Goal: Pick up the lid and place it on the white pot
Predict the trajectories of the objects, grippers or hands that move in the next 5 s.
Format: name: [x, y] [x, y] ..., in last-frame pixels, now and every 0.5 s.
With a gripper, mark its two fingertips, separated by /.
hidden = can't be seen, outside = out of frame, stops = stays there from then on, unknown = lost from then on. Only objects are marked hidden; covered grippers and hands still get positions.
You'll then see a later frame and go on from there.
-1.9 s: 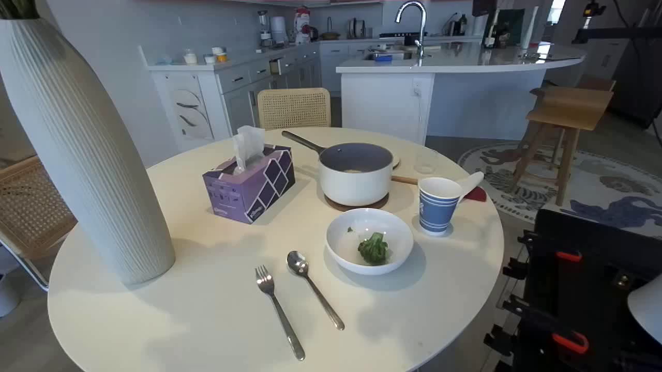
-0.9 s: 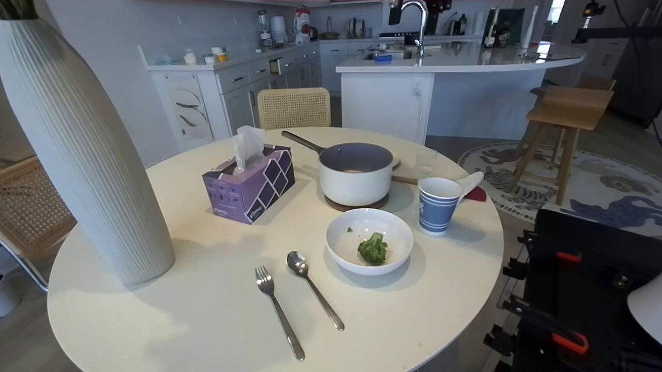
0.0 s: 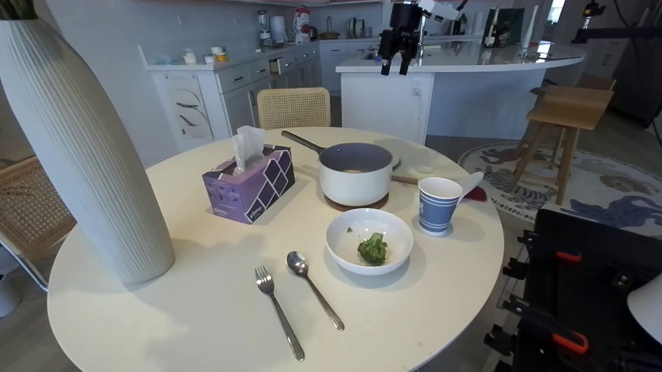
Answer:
cream pot lid with metal handle: [372, 158] [372, 158] [372, 158] [372, 158] [372, 158] [372, 158] [372, 158] [372, 158] [371, 153] [368, 130] [357, 105]
gripper: [402, 74]/[386, 75] [391, 92]/[377, 95] [381, 113]/[368, 116] [381, 129]/[370, 134] [381, 139]/[370, 144] [378, 147]/[366, 152] [375, 152]/[365, 157] [371, 153]/[367, 155] [370, 152]/[367, 154] [368, 126]/[364, 127] [359, 99]/[355, 100]

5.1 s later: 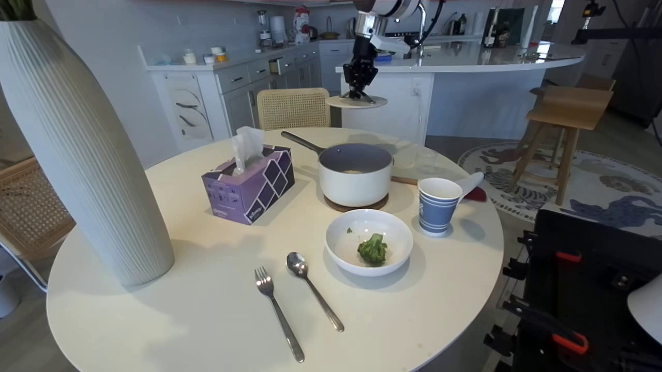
cream pot lid with metal handle: [356, 101] [342, 90] [347, 91] [353, 102] [354, 133] [361, 147] [362, 151] [362, 153] stops
gripper: [357, 97]/[352, 97] [341, 87]/[336, 87] [348, 85]/[343, 84] [353, 98]/[347, 97] [353, 127]/[347, 128] [361, 141]/[355, 142] [362, 144]/[357, 146] [361, 147]/[356, 148] stops

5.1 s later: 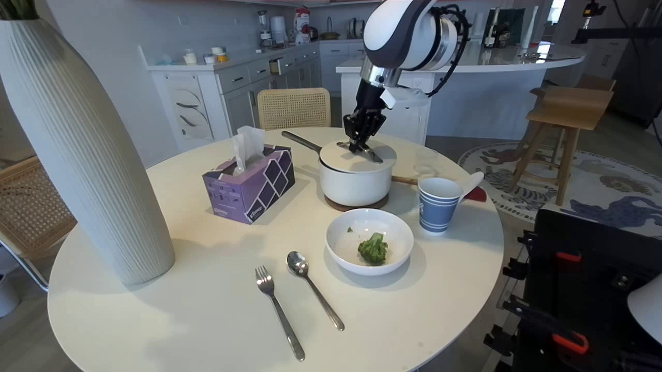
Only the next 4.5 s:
gripper: [359, 149]/[353, 150] [357, 149]/[351, 150] [355, 148]/[349, 149] [353, 149]/[347, 150] [353, 149]/[347, 150] [354, 149]/[348, 150] [355, 150]/[349, 151] [356, 151]/[351, 152] [362, 145]/[345, 148] [376, 129]/[353, 132]

